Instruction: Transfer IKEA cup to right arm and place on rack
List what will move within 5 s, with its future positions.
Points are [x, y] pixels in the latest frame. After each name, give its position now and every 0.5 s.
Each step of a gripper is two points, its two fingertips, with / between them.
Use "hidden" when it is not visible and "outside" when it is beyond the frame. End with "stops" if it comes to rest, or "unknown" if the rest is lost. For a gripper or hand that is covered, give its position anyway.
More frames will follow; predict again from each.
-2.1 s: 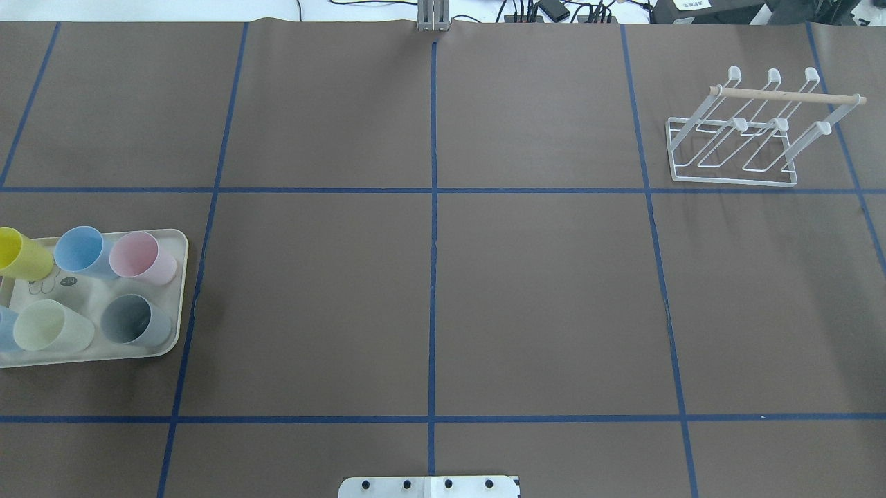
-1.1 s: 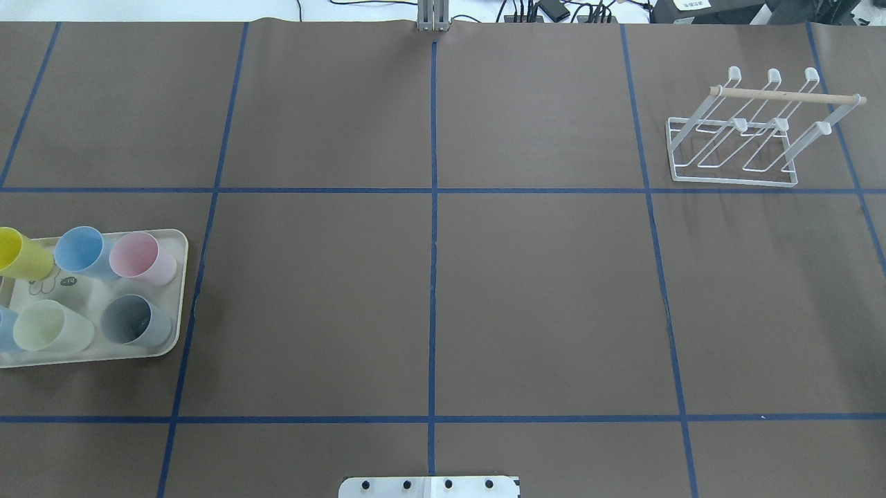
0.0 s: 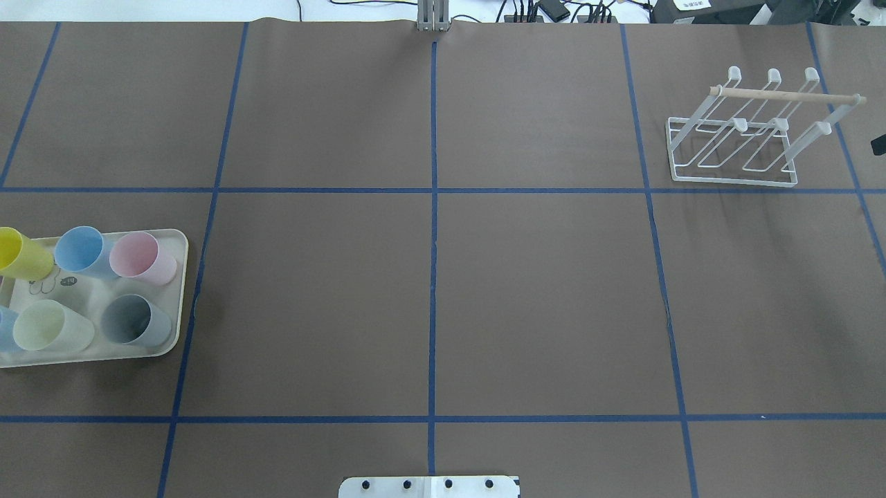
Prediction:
yellow cup: [21, 255] [21, 255] [21, 255] [21, 255] [19, 252] hidden hidden hidden [30, 52] [148, 53] [232, 52]
robot's left gripper: outside outside outside outside outside outside outside outside outside [119, 69]/[119, 68] [242, 90]/[242, 89]
robot's right gripper: [874, 152]/outside [852, 149]/outside [849, 150]/outside [847, 150]/outside [846, 149]/outside [840, 137]/outside [823, 98]/[875, 99] [775, 48]/[836, 44] [675, 13]/[733, 34] [592, 16]/[639, 55] [511, 37]/[553, 83]

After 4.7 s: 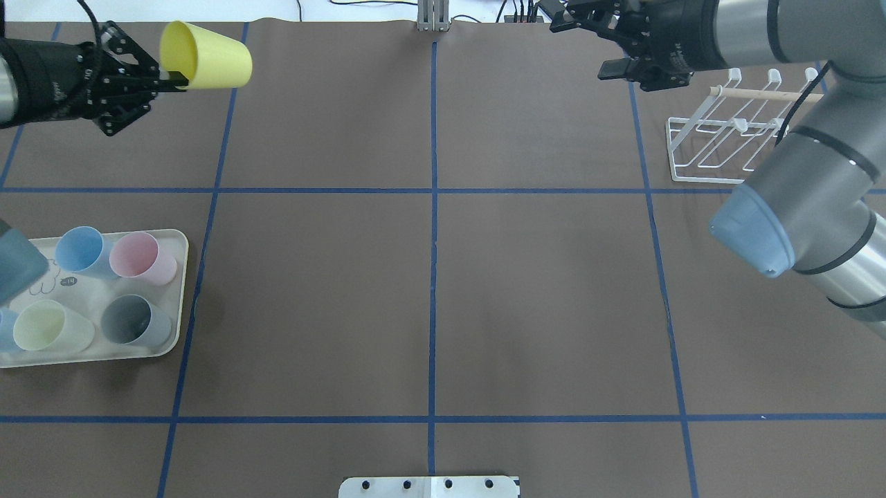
yellow cup: [205, 57] [255, 48] [305, 39] [355, 34] [376, 40] [390, 51] [399, 57] [406, 60] [410, 64] [416, 54] [489, 15]
robot's left gripper: [183, 81]/[184, 80] [274, 90]/[274, 89] [308, 80]/[308, 78] [354, 77]/[353, 76] [377, 83]/[376, 81] [388, 92]/[388, 91] [396, 98]/[395, 96] [404, 98]/[404, 97] [408, 105]/[404, 97] [415, 140]/[380, 67] [409, 148]/[371, 64]
robot's right gripper: [555, 27]/[599, 71] [472, 38]/[511, 88] [433, 23]/[462, 86] [416, 11]/[441, 80] [401, 15]/[426, 86] [397, 16]/[422, 87] [398, 13]/[424, 84] [399, 12]/[424, 83] [400, 20]/[417, 74] [404, 14]/[420, 69] outside

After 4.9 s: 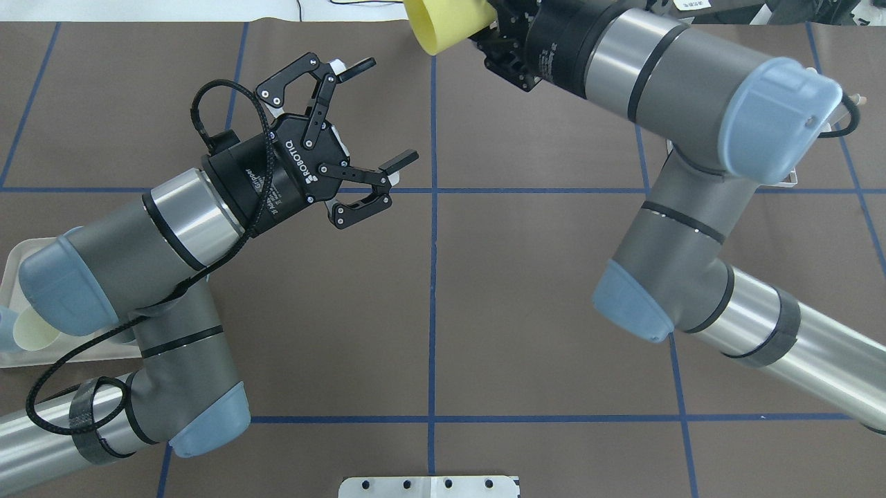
yellow cup: [453, 11] [593, 25] [734, 39] [843, 69] [872, 100] [864, 105] [853, 102] [849, 103] [846, 110] [843, 118] [835, 128]
robot's left gripper: [412, 148]/[372, 64] [399, 150]/[374, 72] [357, 163]/[357, 97] [293, 183]/[306, 130] [269, 186]/[291, 138] stops
robot's right gripper: outside/[458, 20] outside outside [839, 44]/[881, 51] [869, 85]/outside [845, 93]/outside [828, 91]/[872, 85] [824, 94]/[868, 88] [814, 103]/[858, 96] [815, 110]/[858, 104] [818, 116]/[863, 109]

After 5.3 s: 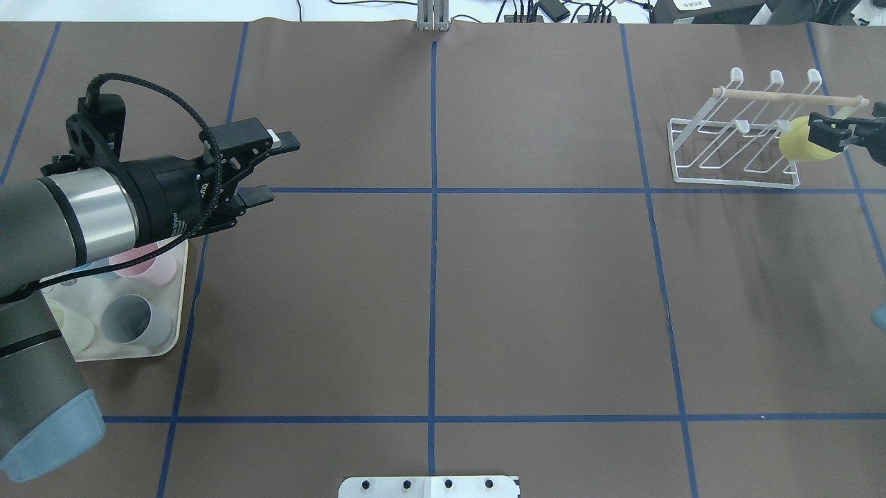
light blue cup: [87, 253] [87, 253] [87, 253] [87, 253] [87, 253] [87, 253] [87, 253] [87, 253] [87, 253] [86, 251] [75, 233]
robot's left gripper: [270, 189]/[293, 142] [261, 188]/[287, 143] [175, 180]/[218, 155] [44, 189]/[99, 191] [22, 222]/[75, 238] [21, 237]/[69, 257] [32, 237]/[77, 255] [42, 237]/[81, 252] [50, 235]/[85, 249] [61, 238]/[81, 246] [69, 239]/[70, 239]
robot's right gripper: [814, 118]/[872, 108] [802, 112]/[859, 101] [778, 104]/[830, 99] [708, 96]/[748, 110] [656, 93]/[691, 118] [638, 100]/[673, 125] [629, 100]/[664, 126] stops

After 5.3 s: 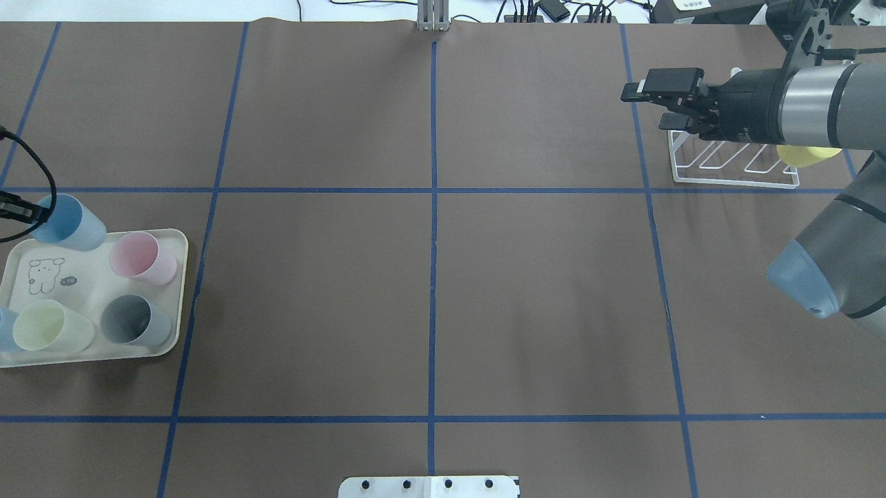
light blue cup: [68, 223] [50, 144] [70, 76] [140, 43] [204, 14] [274, 4] [322, 9] [345, 18] [367, 27] [385, 46] [398, 58]
robot's left gripper: [40, 211]/[42, 211] outside/[1, 141] [36, 73]/[38, 72] [124, 65]/[124, 64] [190, 40]/[190, 38] [277, 29]/[276, 27] [310, 36]/[309, 34] [344, 54]/[343, 51] [363, 68]/[362, 65] [383, 89]/[382, 87] [397, 100]/[396, 98]
robot's right gripper: [624, 95]/[659, 121] [617, 89]/[652, 115] [590, 87]/[626, 114] [521, 91]/[556, 124] [465, 53]/[495, 106] [422, 8]/[450, 77] [406, 3]/[430, 76] [400, 7]/[423, 81] stops

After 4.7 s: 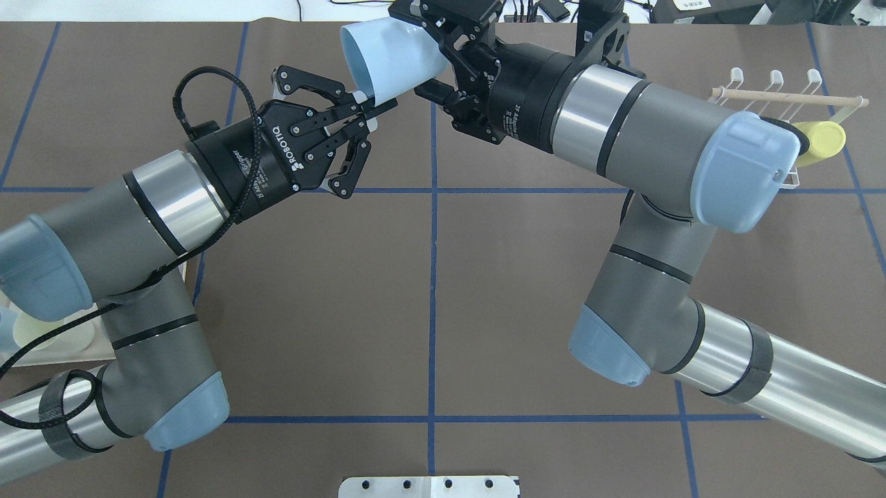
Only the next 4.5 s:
light blue cup: [393, 57] [401, 59] [401, 59] [400, 59] [445, 39] [516, 14] [614, 12] [716, 13] [788, 12] [818, 21]
robot's left gripper: [391, 97]/[390, 95] [399, 100]/[398, 98] [400, 103]/[399, 99] [407, 136]/[384, 74] [399, 149]/[366, 62] [371, 151]/[348, 69] [290, 165]/[290, 101] [212, 186]/[226, 140] [203, 189]/[218, 145] [202, 189]/[218, 145]
robot's right gripper: [396, 10]/[420, 83] [396, 10]/[419, 83] [395, 14]/[411, 70] [396, 12]/[411, 69] outside/[435, 33] outside/[521, 4] outside/[626, 22] outside outside [810, 1]/outside

